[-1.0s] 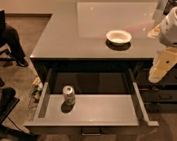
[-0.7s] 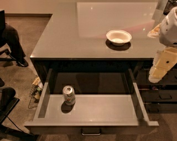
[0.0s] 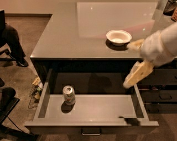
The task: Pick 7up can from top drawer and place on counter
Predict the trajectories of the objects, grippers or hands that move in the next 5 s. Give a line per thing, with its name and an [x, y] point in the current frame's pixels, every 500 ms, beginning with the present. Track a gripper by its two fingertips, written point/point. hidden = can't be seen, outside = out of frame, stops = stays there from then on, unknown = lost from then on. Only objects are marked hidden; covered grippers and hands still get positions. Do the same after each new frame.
7up can: [69, 95] [69, 95] [69, 95] [69, 95] [69, 95] [69, 95] [69, 95] [69, 95] [67, 96] [67, 79] [67, 63]
robot gripper: [125, 86]/[127, 46] [105, 86]/[112, 49] [82, 79]/[97, 42] [81, 85]/[95, 48] [80, 98]/[93, 66] [73, 101]/[84, 71] [66, 104]/[76, 74] [61, 101]/[67, 82] [58, 100]/[62, 85] [56, 83]/[61, 67] [54, 66]/[60, 50]

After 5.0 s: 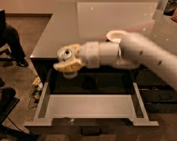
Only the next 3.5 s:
7up can: [67, 63] [68, 31] [66, 22] [62, 25] [58, 28] [58, 30] [57, 31] [57, 32]
robot gripper: [54, 66]/[60, 50] [54, 30]/[61, 17] [52, 19]/[59, 10] [50, 22]/[56, 15] [47, 25]/[53, 19] [47, 26]/[53, 21] [47, 28]/[53, 23] [46, 29]/[53, 24]

